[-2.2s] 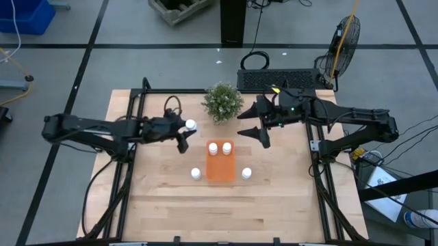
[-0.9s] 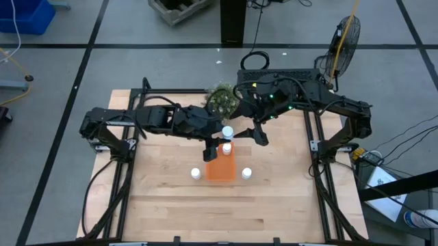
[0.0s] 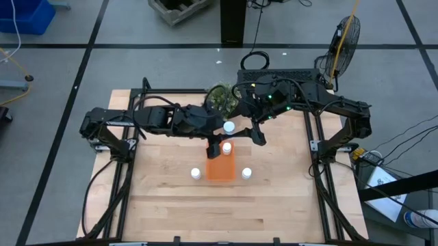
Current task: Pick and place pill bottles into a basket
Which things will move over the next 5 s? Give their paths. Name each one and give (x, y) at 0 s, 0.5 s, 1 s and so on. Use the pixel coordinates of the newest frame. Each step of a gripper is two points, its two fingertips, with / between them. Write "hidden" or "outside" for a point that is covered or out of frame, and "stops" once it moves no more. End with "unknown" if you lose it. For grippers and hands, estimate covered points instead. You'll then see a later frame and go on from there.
white pill bottle: (229, 128) (229, 126) (228, 126) (229, 128) (234, 134) (226, 148) (226, 152) (226, 155) (226, 158) (226, 160) (226, 162)
robot's left gripper: (231, 125)/(232, 134) (230, 122)/(232, 131) (229, 123)/(231, 131) (229, 123)/(231, 132) (213, 119)/(218, 136) (198, 103)/(203, 119) (200, 110)/(203, 125) (197, 115)/(201, 128) (198, 115)/(202, 127) stops
robot's right gripper: (231, 135)/(228, 119) (230, 135)/(227, 118) (228, 133)/(225, 122) (227, 131)/(226, 124) (236, 135)/(235, 129) (225, 150)/(224, 143) (223, 155)/(222, 149) (225, 157)/(225, 152) (226, 156)/(225, 151) (226, 158)/(226, 152) (225, 163)/(225, 157)

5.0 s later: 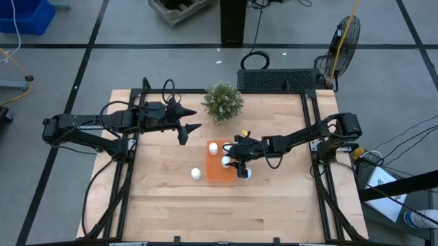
white pill bottle: (246, 174) (246, 174) (246, 174) (246, 174) (246, 174) (246, 174) (246, 173) (240, 171) (230, 169) (227, 173) (228, 174)
robot's left gripper: (197, 112)/(201, 124) (197, 115)/(201, 127) (196, 116)/(200, 128) (195, 115)/(200, 127) (195, 116)/(199, 127) (194, 117)/(199, 128) (195, 117)/(199, 129) (195, 116)/(199, 128) (195, 116)/(199, 128) (196, 118)/(199, 131) (197, 123)/(199, 135)
robot's right gripper: (225, 163)/(225, 157) (227, 164)/(226, 154) (245, 164)/(244, 154) (252, 174)/(250, 162) (250, 176)/(247, 165) (246, 178)/(244, 167) (246, 176)/(245, 170) (241, 172)/(239, 166) (228, 169)/(227, 163) (229, 176)/(227, 170) (228, 177)/(226, 167)

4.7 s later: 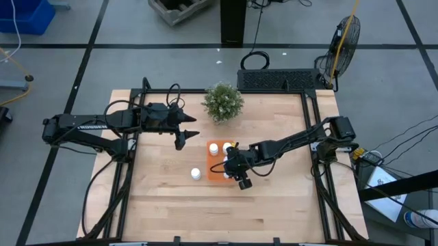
white pill bottle: (196, 174) (196, 174) (196, 174) (196, 174) (196, 174) (196, 174) (196, 175) (197, 172) (204, 161) (211, 160) (215, 168)
robot's left gripper: (196, 120)/(199, 132) (196, 126)/(197, 139) (192, 155)/(191, 168) (196, 164)/(192, 178) (198, 165)/(194, 178) (199, 165)/(196, 179) (199, 166)/(196, 180) (198, 172)/(197, 179) (205, 151)/(205, 159) (219, 160)/(219, 168) (221, 170)/(221, 177)
robot's right gripper: (229, 176)/(227, 171) (228, 174)/(226, 162) (254, 179)/(253, 168) (261, 178)/(259, 167) (261, 178)/(260, 167) (261, 178)/(260, 167) (261, 178)/(260, 167) (260, 178)/(259, 167) (258, 174)/(257, 166) stops

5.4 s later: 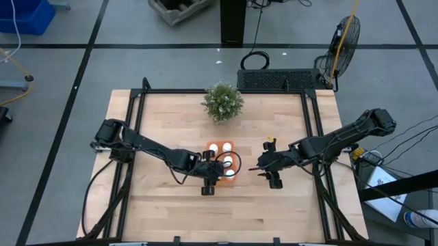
robot's left gripper: (219, 172)/(219, 179) (219, 171)/(219, 179) (218, 168)/(218, 175) (218, 169)/(218, 177) (218, 167)/(218, 179) (209, 152)/(209, 163) (184, 136)/(183, 147) (172, 144)/(170, 154) (167, 140)/(167, 149) (164, 140)/(163, 149) (161, 135)/(161, 144)
robot's right gripper: (258, 174)/(257, 166) (258, 174)/(257, 167) (257, 174)/(257, 167) (258, 174)/(257, 167) (258, 174)/(257, 167) (253, 175)/(252, 167) (260, 164)/(259, 156) (275, 171)/(271, 164) (281, 169)/(278, 162) stops

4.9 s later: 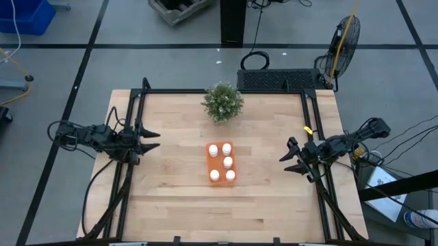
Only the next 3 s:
robot's left gripper: (161, 136)/(161, 145) (161, 133)/(161, 141) (160, 126)/(161, 134) (161, 128)/(162, 136) (162, 135)/(162, 143) (168, 141)/(166, 149) (170, 147)/(167, 155)

